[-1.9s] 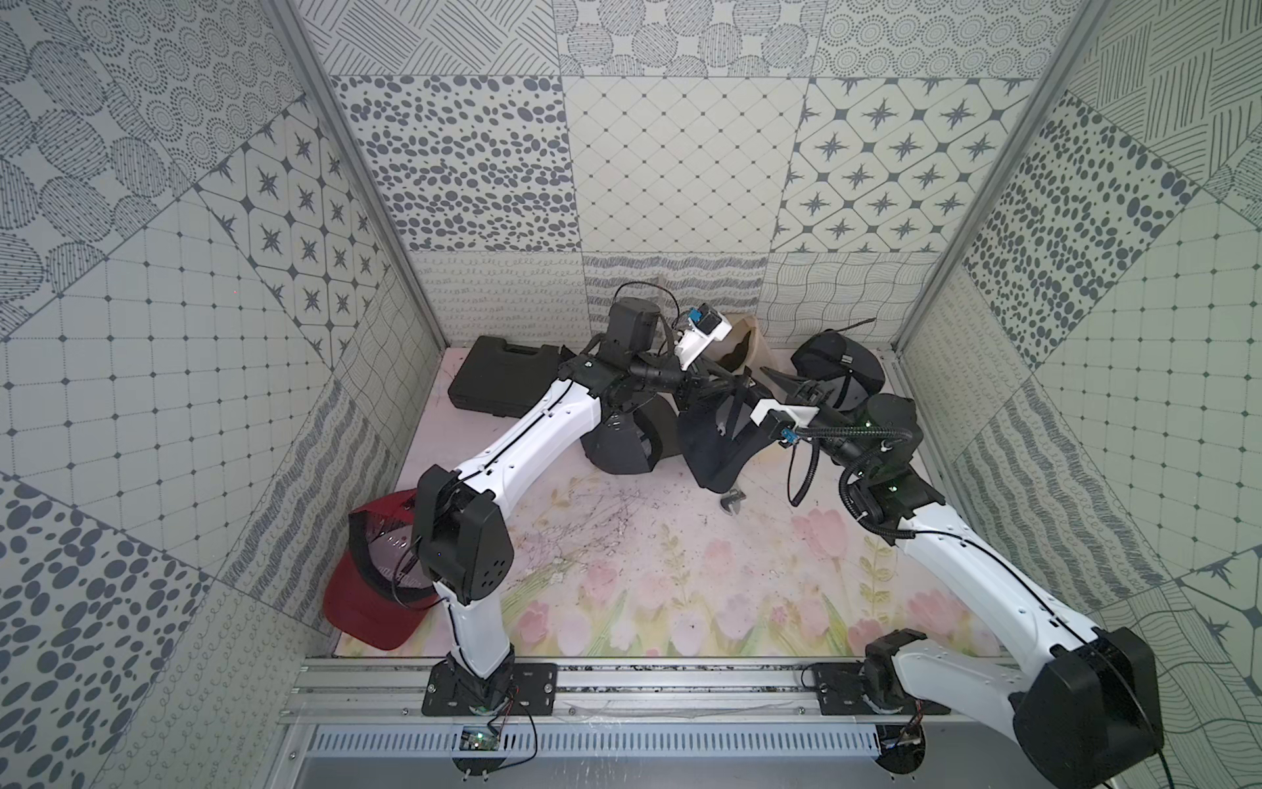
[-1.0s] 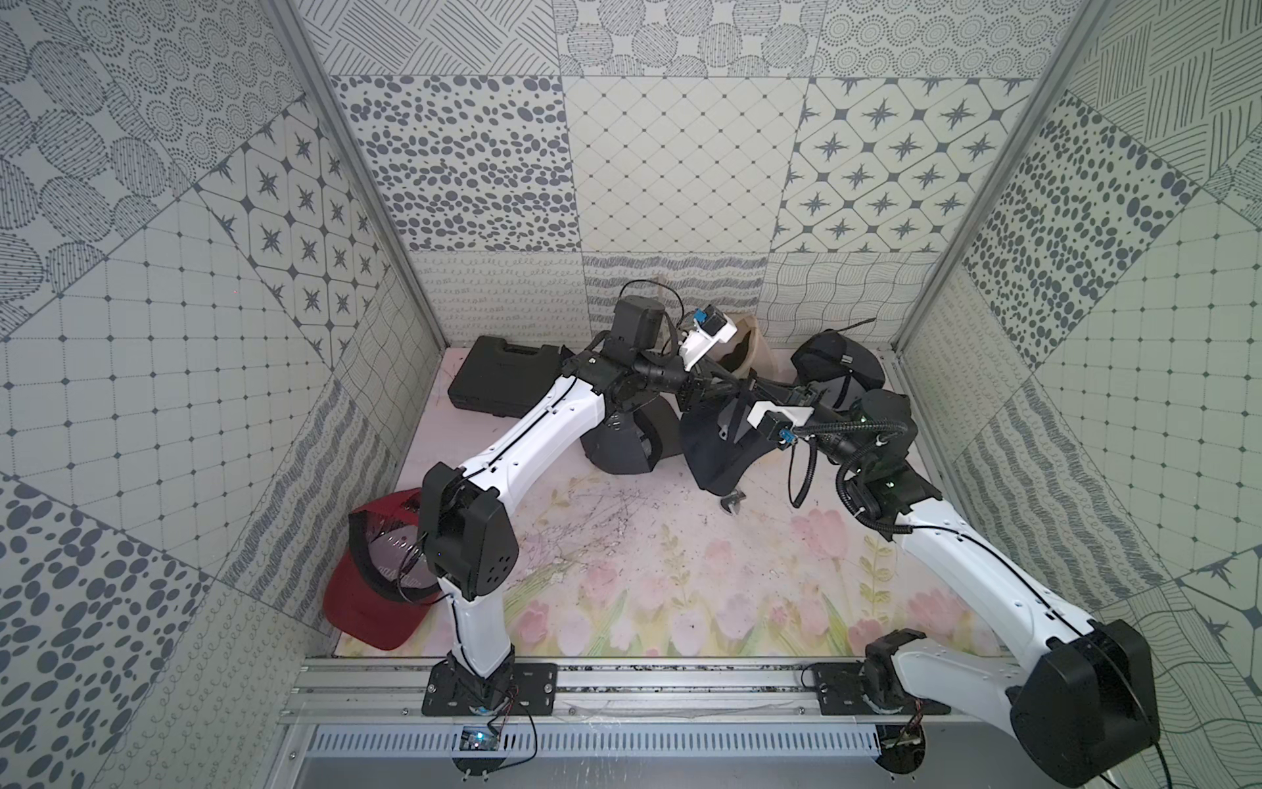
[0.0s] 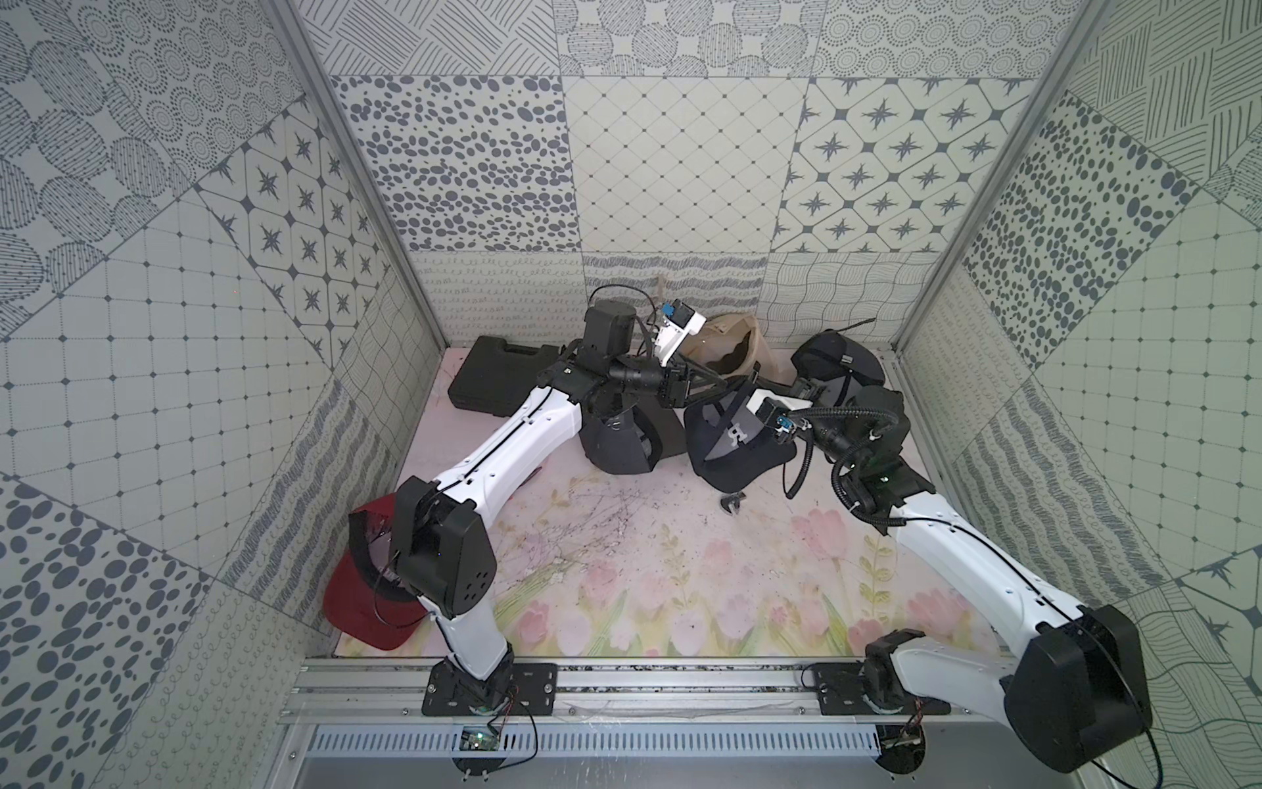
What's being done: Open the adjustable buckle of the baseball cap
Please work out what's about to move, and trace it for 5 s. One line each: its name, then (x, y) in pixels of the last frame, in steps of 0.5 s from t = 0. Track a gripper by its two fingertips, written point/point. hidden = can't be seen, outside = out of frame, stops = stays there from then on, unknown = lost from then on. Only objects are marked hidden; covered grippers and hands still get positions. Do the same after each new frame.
navy baseball cap: (739, 434) (739, 434) (741, 430) (741, 430) (742, 429) (745, 424) (751, 414) stops
robot's left gripper: (718, 378)/(725, 386) (736, 373)/(743, 380) (746, 374)/(751, 379) (757, 379)/(757, 379) (757, 379)/(757, 379) (757, 374)/(757, 374) (753, 373)/(758, 380) (754, 377)/(758, 382) (765, 375)/(771, 381) (756, 368)/(766, 375) (756, 370)/(762, 374)
robot's right gripper: (749, 380)/(751, 377) (752, 376)/(755, 372) (753, 373)/(756, 370) (756, 370)/(759, 366) (759, 367)/(762, 363) (762, 360)/(765, 357) (775, 349)/(778, 346) (772, 352)/(775, 349) stops

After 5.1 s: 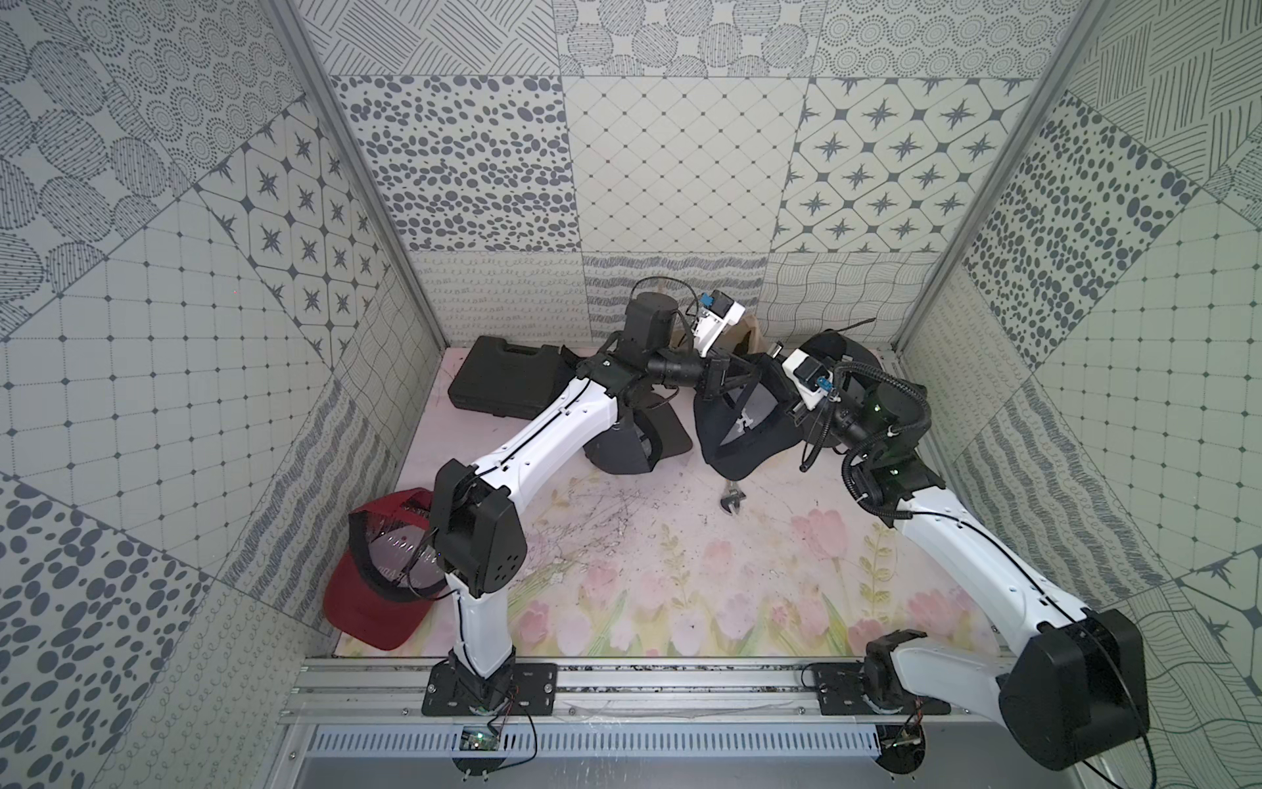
navy baseball cap: (749, 414) (766, 385) (810, 391) (851, 442) (867, 464) (874, 473) stops
black baseball cap: (830, 383) (830, 383) (830, 383) (830, 383) (845, 390) (854, 394) stops
robot's left gripper: (760, 374)/(760, 374) (761, 383)/(761, 383) (733, 371)/(745, 381) (687, 381)/(704, 389) (678, 391)/(695, 398) (666, 392)/(688, 399) (609, 396)/(637, 400) (486, 454)/(527, 444) (417, 512)/(467, 489) (397, 539)/(445, 508) (426, 522)/(433, 517)
robot's right gripper: (765, 357)/(768, 354) (796, 332)/(800, 329) (850, 327)/(855, 326) (877, 395)/(881, 394) (873, 410)/(910, 410) (817, 407)/(856, 400) (749, 402)/(777, 393) (721, 372)/(754, 365) (707, 361)/(741, 356) (709, 364)/(742, 361) (713, 369)/(743, 366)

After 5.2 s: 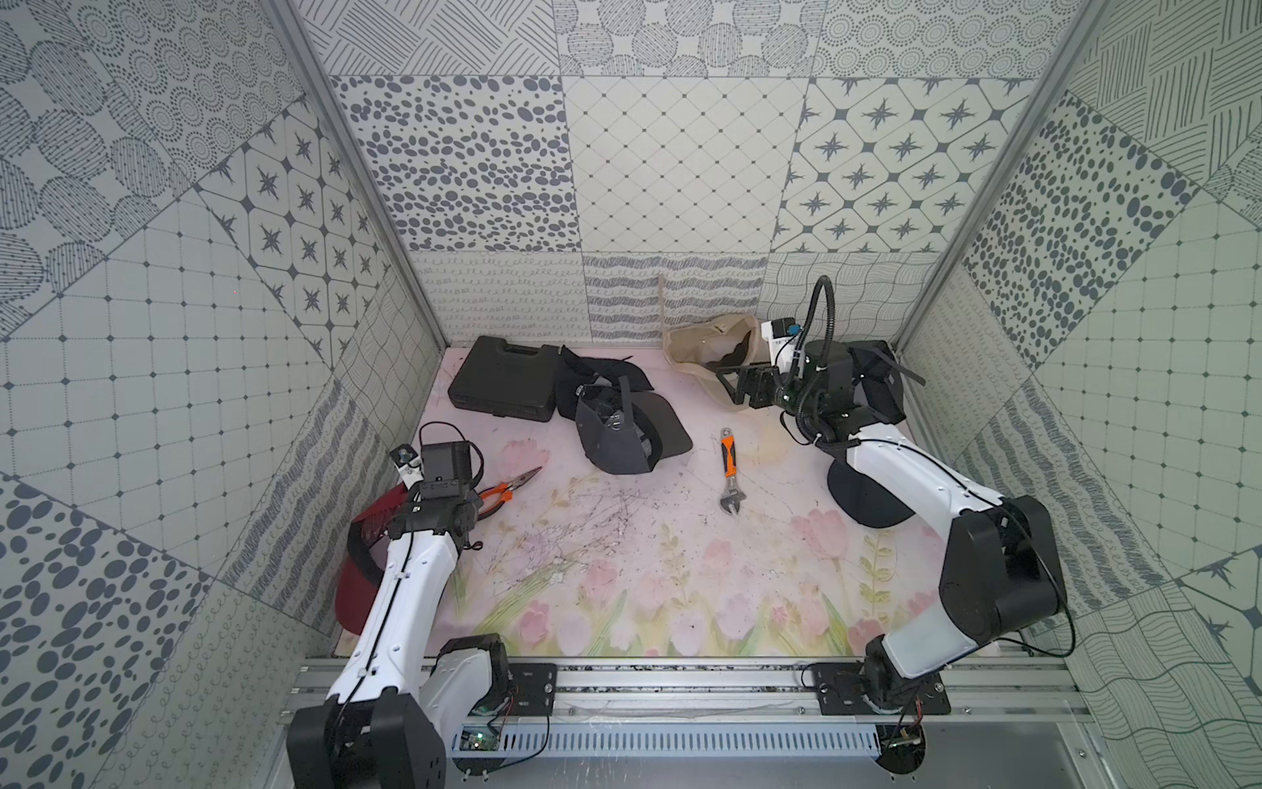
red baseball cap: (388, 558) (469, 456) (546, 381) (642, 362) (685, 366) (708, 357) (720, 357) (726, 357) (747, 380) (721, 410) (718, 418)
robot's left gripper: (432, 506)/(434, 505) (460, 426)/(462, 425) (556, 330)/(558, 330) (662, 315)/(663, 315) (709, 327)/(710, 328) (733, 324)/(735, 325) (739, 320)/(740, 320) (723, 323)/(738, 328) (682, 324)/(705, 332) (693, 326)/(711, 349) (716, 371)/(726, 394)
robot's right gripper: (717, 371)/(748, 367) (727, 377)/(757, 372) (725, 387)/(748, 374) (729, 394)/(753, 374) (719, 392)/(749, 378) (707, 385)/(745, 381) (724, 383)/(753, 385) (761, 374)/(764, 375) (791, 389)/(794, 389) (757, 404)/(758, 402) (752, 401)/(753, 398)

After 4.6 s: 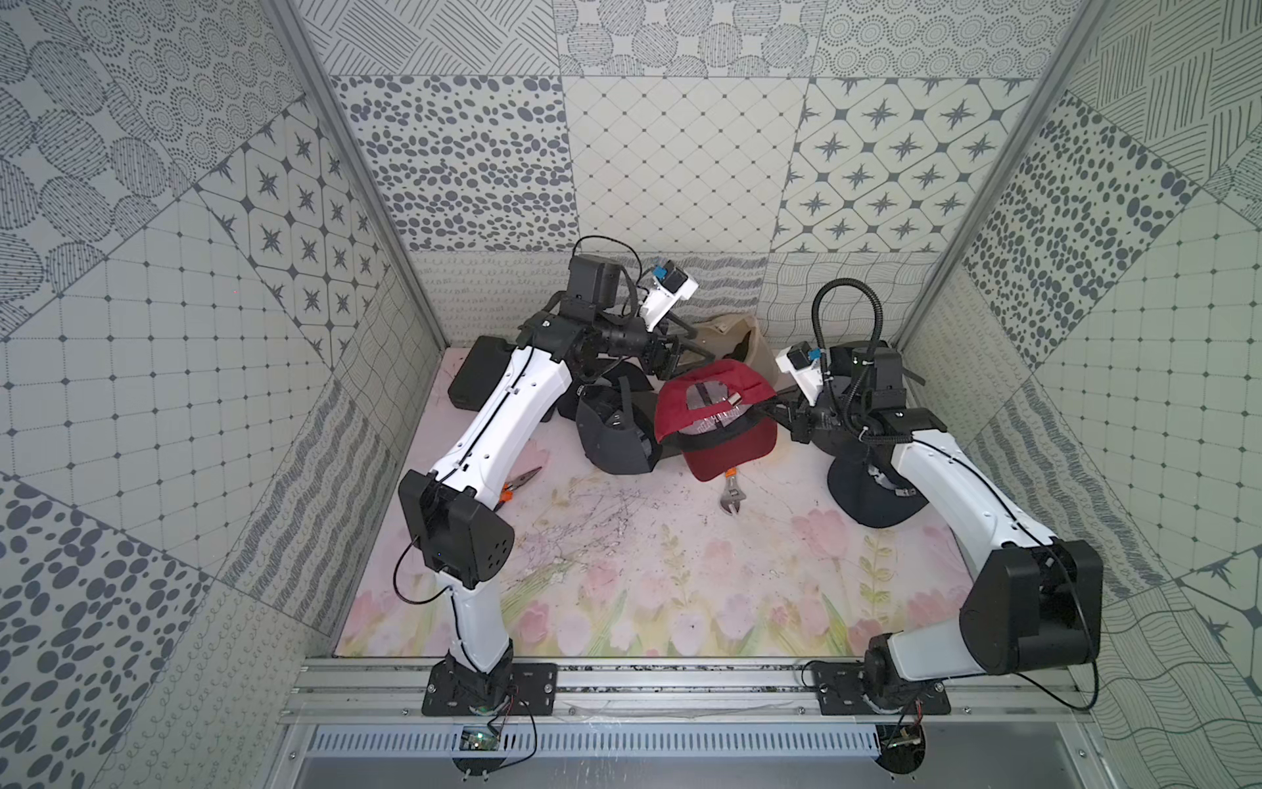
robot's left gripper: (697, 334)/(712, 358) (718, 377)/(728, 400) (721, 383)/(729, 404) (721, 389)/(727, 405) (712, 359)/(725, 399) (736, 363)/(741, 402) (739, 382)/(739, 383) (733, 369)/(733, 370) stops
robot's right gripper: (754, 406)/(756, 404) (753, 400)/(754, 397) (756, 403)/(757, 400) (755, 398)/(756, 394) (755, 399)/(756, 396) (751, 400)/(751, 396) (749, 397)/(750, 393) (759, 405)/(782, 381) (773, 384)/(791, 384) (747, 374)/(761, 383) (745, 362)/(761, 376)

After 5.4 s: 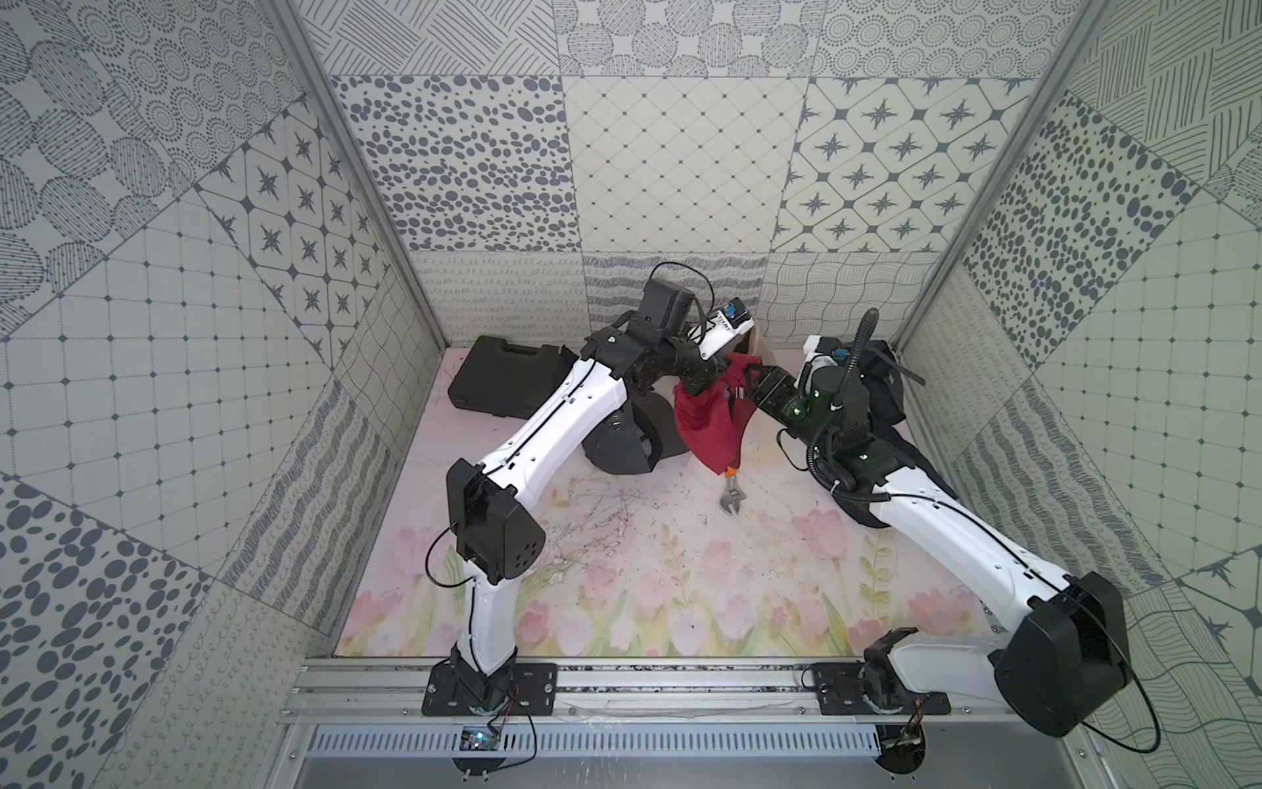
red baseball cap: (718, 412) (717, 412) (716, 412) (715, 412) (712, 408) (706, 398) (709, 394) (718, 383) (724, 389) (724, 391) (732, 398)
robot's left gripper: (728, 362)/(729, 363) (727, 362)/(728, 363) (728, 363)/(729, 363) (728, 363)/(729, 364) (723, 358)/(723, 359) (712, 349)/(712, 350) (709, 340)/(710, 341) (713, 338)/(714, 338) (721, 343)/(721, 344) stops
robot's right gripper: (749, 365)/(762, 375) (761, 373)/(766, 377) (750, 372)/(769, 385) (753, 371)/(762, 379) (759, 373)/(760, 374) (767, 385)/(768, 386) (759, 384)/(778, 390) (744, 396)/(751, 398) (748, 380)/(751, 383) (738, 375)/(738, 379) (738, 371)/(738, 372)

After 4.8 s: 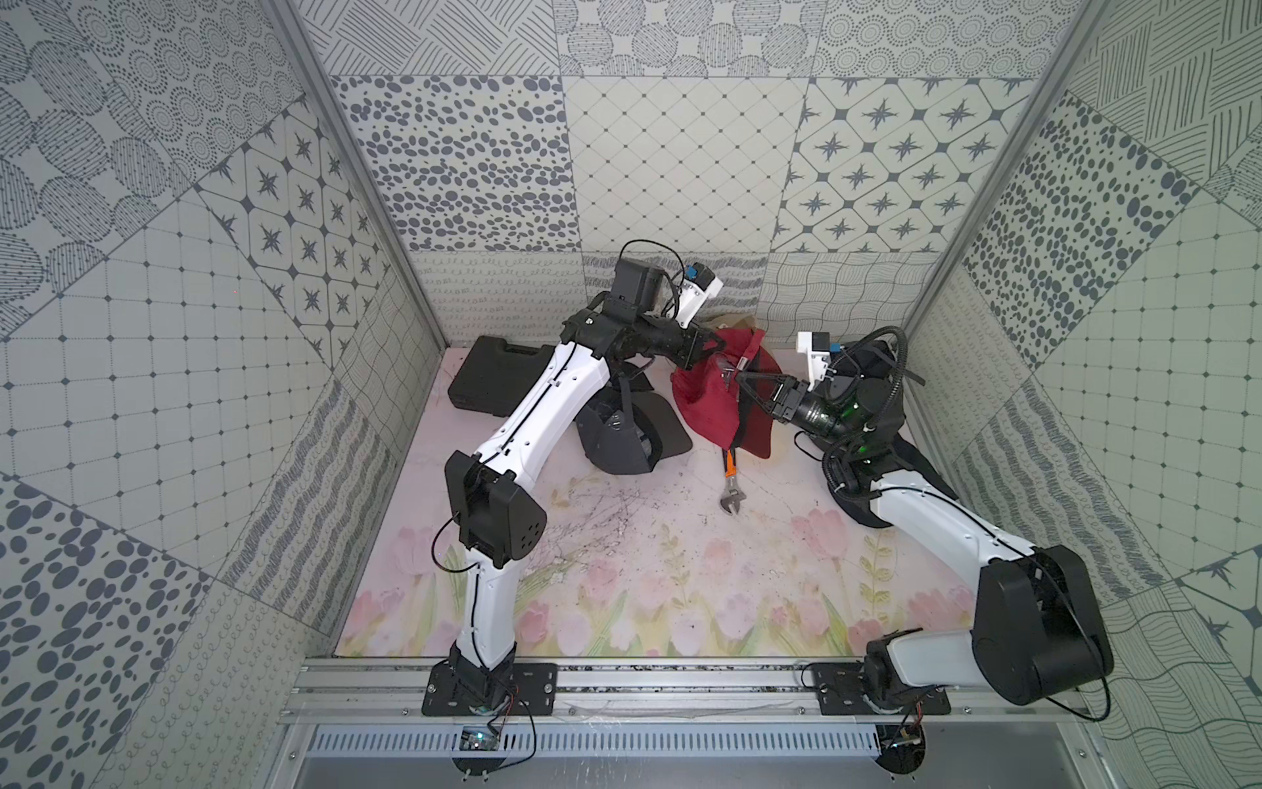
red baseball cap: (726, 391) (741, 410) (741, 416) (734, 412) (743, 412) (739, 416) (732, 413) (729, 410) (733, 409) stops
robot's left gripper: (723, 345)/(724, 345) (710, 335)/(728, 347) (721, 335)/(736, 355) (732, 349)/(737, 373) (738, 357)/(740, 371) (740, 371)/(740, 372) (741, 364)/(741, 364) (740, 359)/(740, 359) (742, 357)/(742, 357) stops

